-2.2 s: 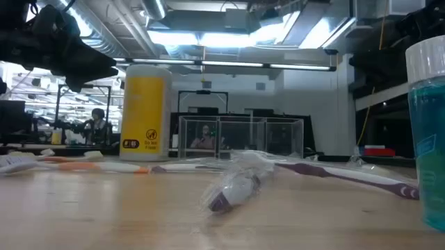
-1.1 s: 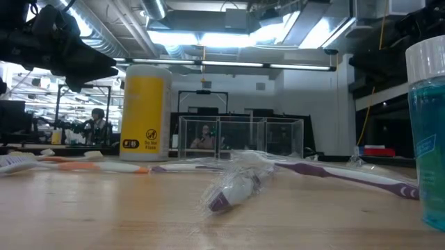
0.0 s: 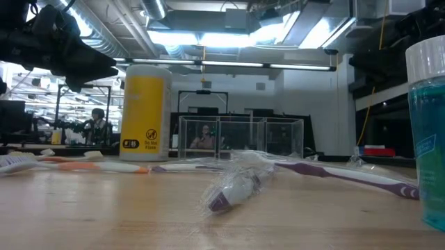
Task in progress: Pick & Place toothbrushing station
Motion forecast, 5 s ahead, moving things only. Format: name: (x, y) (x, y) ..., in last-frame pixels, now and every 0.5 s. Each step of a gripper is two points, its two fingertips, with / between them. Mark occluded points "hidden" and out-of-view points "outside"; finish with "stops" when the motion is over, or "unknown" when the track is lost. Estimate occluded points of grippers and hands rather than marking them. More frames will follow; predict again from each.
robot's left gripper: (118, 73)/(117, 65) (118, 73)/(116, 65) (118, 73)/(116, 65) (118, 51)/(119, 39) (101, 47)/(104, 36) (111, 16)/(108, 1) outside outside outside outside outside
robot's right gripper: (351, 60)/(348, 62) (349, 61)/(346, 62) (357, 13)/(354, 21) outside (360, 23)/(358, 29) outside outside outside outside outside outside

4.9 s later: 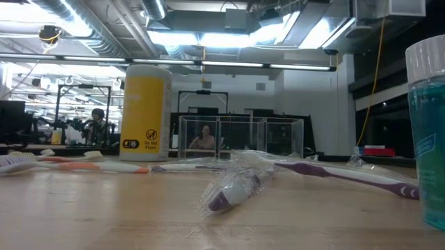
blue mouthwash bottle: hidden hidden hidden hidden hidden hidden (438, 35) (333, 7) (243, 33) (252, 86) (244, 103)
robot's right gripper: outside outside outside outside outside outside outside outside (237, 20)/(237, 27) (243, 70)/(239, 74) (231, 69)/(228, 72)

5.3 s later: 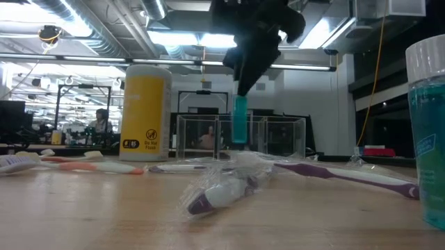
blue mouthwash bottle: (240, 112) (232, 121) (228, 126) (233, 131) (233, 132) (231, 136) stops
robot's right gripper: (240, 94)/(237, 97) (234, 104)/(230, 107) (231, 108)/(228, 110) (235, 112)/(231, 114) (235, 115)/(231, 117) (233, 118)/(229, 120) (233, 118)/(227, 120) (229, 116)/(224, 119) (221, 113)/(218, 116) (203, 77)/(202, 83) outside

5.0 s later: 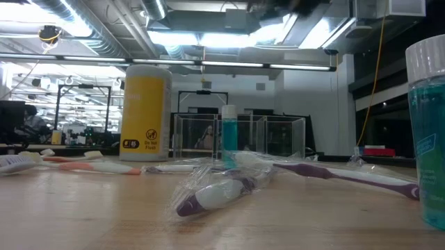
blue mouthwash bottle: (432, 133) (432, 133) (432, 133) (432, 133) (432, 133) (432, 133) (432, 133) (437, 132) (438, 130) (434, 130) (382, 87)
robot's right gripper: outside outside outside outside/(390, 17) outside/(402, 56) outside/(390, 74) outside/(392, 71) outside/(417, 77) outside/(425, 80) outside/(411, 82) (431, 39)/(393, 61)

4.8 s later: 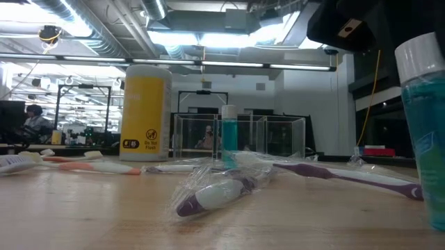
blue mouthwash bottle: (432, 130) (316, 46) (253, 54) (263, 67) (252, 70) (256, 84) (253, 90) (251, 99) (248, 110) (246, 122) (245, 126)
robot's right gripper: outside/(407, 79) outside (257, 29)/(253, 35) (267, 46)/(261, 52) (258, 50)/(252, 56) (261, 67)/(255, 72) (260, 70)/(254, 74) (256, 75)/(250, 79) (252, 91)/(245, 95) (250, 101)/(244, 104) (249, 106)/(243, 109)

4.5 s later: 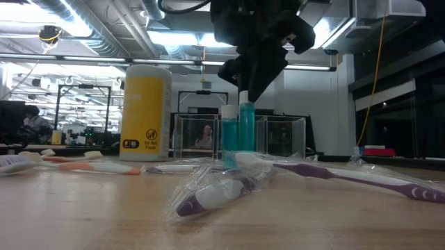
blue mouthwash bottle: (246, 122) (245, 126) (245, 130) (246, 134) stops
robot's right gripper: (250, 101)/(244, 104) (249, 106)/(243, 109) (248, 109)/(242, 112) (253, 120)/(247, 122) (258, 122)/(246, 126) (252, 112)/(242, 116) (250, 107)/(241, 112) (250, 106)/(241, 111) (249, 97)/(240, 102) (247, 92)/(239, 98) (276, 16)/(272, 29)

